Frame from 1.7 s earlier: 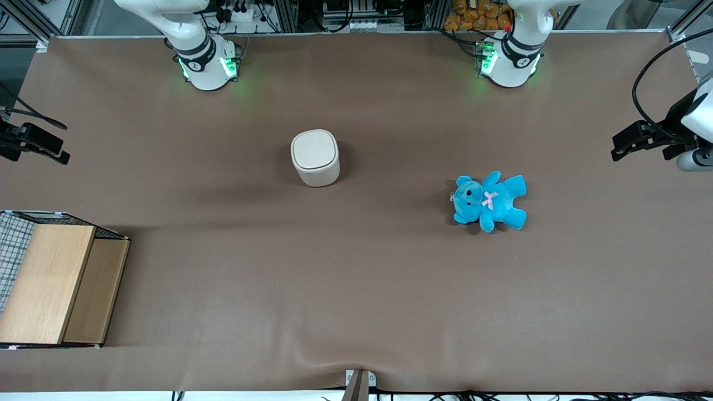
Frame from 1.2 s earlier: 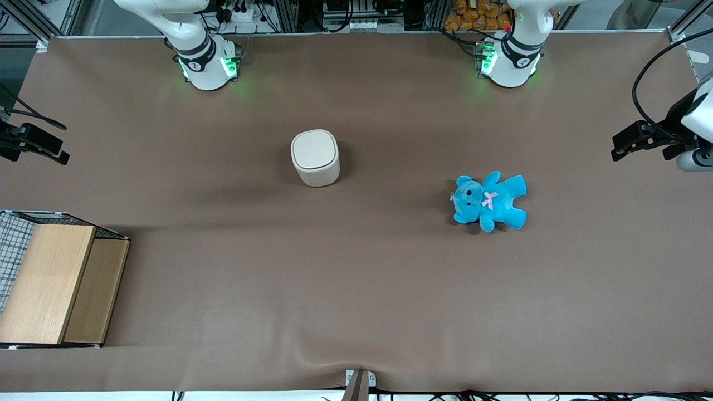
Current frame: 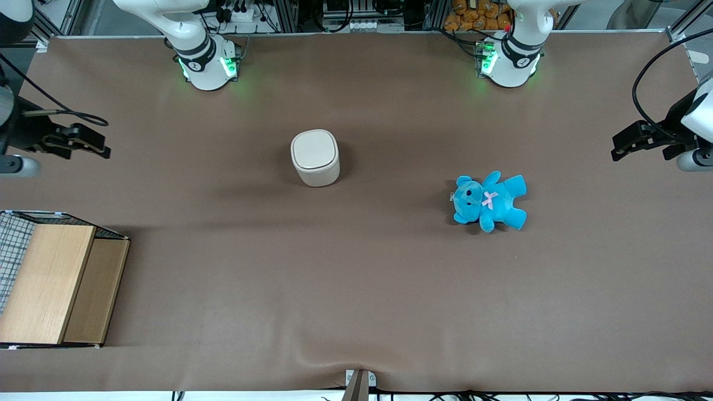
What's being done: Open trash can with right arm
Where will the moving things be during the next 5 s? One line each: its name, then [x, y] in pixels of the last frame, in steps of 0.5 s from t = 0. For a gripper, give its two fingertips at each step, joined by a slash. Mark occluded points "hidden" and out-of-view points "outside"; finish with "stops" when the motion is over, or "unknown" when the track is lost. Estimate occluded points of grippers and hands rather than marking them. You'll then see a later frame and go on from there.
gripper: [71, 155]/[107, 154] [118, 153]/[133, 151] [167, 142]/[167, 142] [210, 136]/[210, 135] [253, 131]/[253, 131] [281, 134]/[281, 134] [289, 145]/[290, 145] [298, 147]/[298, 147] [299, 149]/[300, 149] stops

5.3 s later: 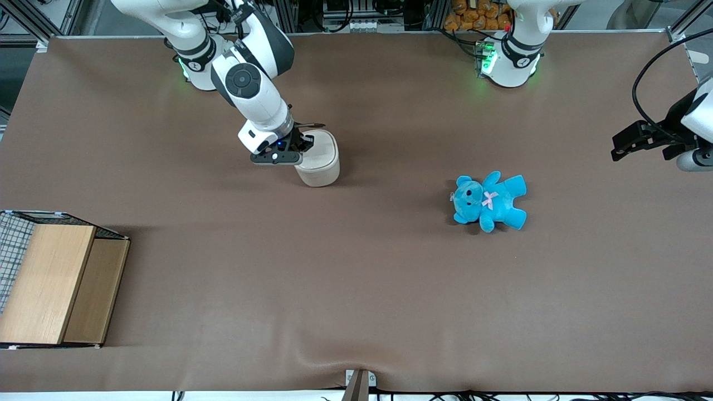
gripper: [300, 155]/[300, 155] [300, 148]/[300, 148] [313, 141]/[317, 142] [300, 130]/[328, 133] [248, 139]/[282, 150] [184, 153]/[219, 164] [112, 154]/[150, 162] [33, 140]/[77, 144] [15, 119]/[62, 122] [12, 130]/[59, 134] [19, 132]/[65, 136]

